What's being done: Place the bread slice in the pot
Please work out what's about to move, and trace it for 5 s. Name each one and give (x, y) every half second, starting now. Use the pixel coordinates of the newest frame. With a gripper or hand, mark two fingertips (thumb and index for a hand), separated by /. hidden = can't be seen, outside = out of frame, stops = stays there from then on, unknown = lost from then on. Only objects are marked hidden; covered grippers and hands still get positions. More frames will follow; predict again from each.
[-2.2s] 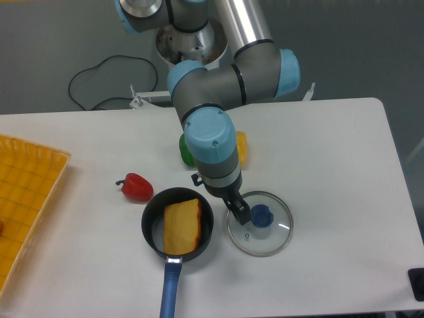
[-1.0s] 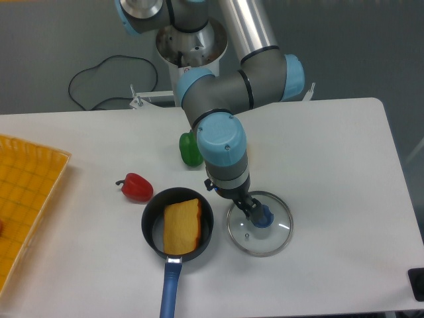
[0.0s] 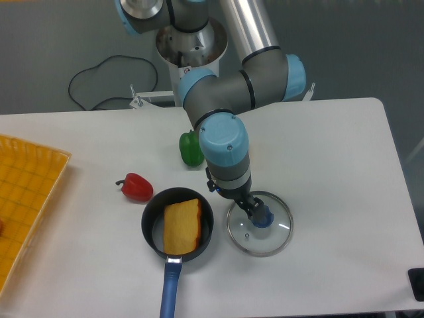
gripper: (257, 214)/(230, 190) (257, 214)/(230, 191) (257, 215)/(229, 191) (257, 215)/(229, 191) (255, 216)/(228, 193) (255, 216)/(228, 192) (251, 214)/(220, 194) (255, 204)/(227, 182) (253, 206)/(224, 184) (258, 210)/(229, 188) (259, 213)/(229, 191)

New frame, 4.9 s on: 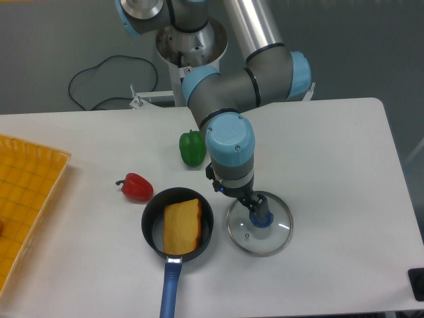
bread slice: (182, 227) (182, 227) (182, 227) (158, 224) (161, 240) (258, 280) (323, 249) (333, 221) stops
human hand: outside outside (200, 232)/(182, 225) (160, 233)/(149, 223) (146, 256)/(143, 240) (237, 299)/(235, 278) (296, 287)/(292, 268) outside outside outside outside
gripper: (258, 210)/(228, 188) (256, 217)/(226, 195) (257, 218)/(228, 196) (257, 217)/(228, 195) (263, 219)/(233, 197) (273, 223)/(241, 202) (288, 231)/(255, 214) (308, 223)/(275, 204) (320, 232)/(296, 204) (356, 208)/(325, 186) (357, 203)/(324, 186)

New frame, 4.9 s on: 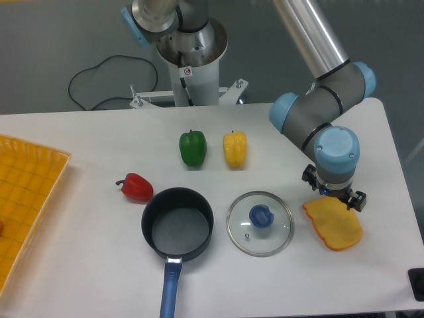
bread slice: (333, 221) (333, 221) (333, 221) (333, 221) (337, 224) (341, 226) stops
gripper: (356, 204)/(324, 186) (360, 199)/(325, 189) (367, 203)/(330, 198) (362, 200)/(327, 204) (353, 207)/(328, 209) (346, 207)/(342, 208) (367, 198)/(330, 197) (373, 198)/(335, 200) (379, 197)/(341, 195) (376, 197)/(338, 195) (373, 194)/(336, 196)

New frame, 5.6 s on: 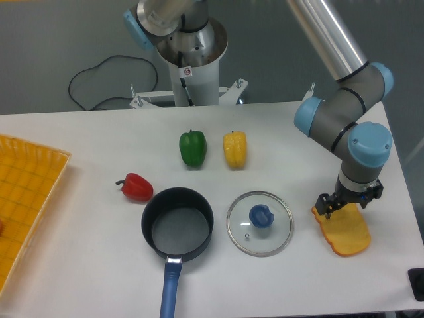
bread slice: (342, 227) (342, 227) (342, 227) (343, 227) (346, 229) (349, 224) (332, 215) (288, 213) (235, 216) (185, 218) (171, 220)
gripper: (370, 204)/(337, 215) (365, 206)/(334, 218) (364, 207)/(333, 220) (358, 211)/(336, 220) (355, 215)/(340, 221) (354, 215)/(349, 217) (345, 195)/(340, 197) (284, 203)/(278, 203) (239, 208)/(233, 205) (201, 206)/(197, 204) (184, 209)/(180, 206)

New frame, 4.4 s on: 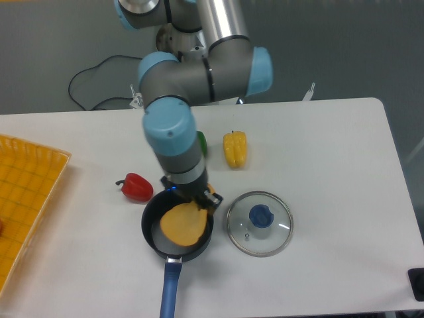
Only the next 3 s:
bread slice: (187, 218) (172, 220) (169, 221) (174, 221) (178, 222) (182, 226) (180, 231)
gripper: (205, 206)/(201, 203) (185, 210)/(181, 207) (187, 212)/(181, 208) (195, 213)/(187, 207) (200, 216)/(182, 204) (201, 218)/(178, 203) (201, 220)/(174, 201)

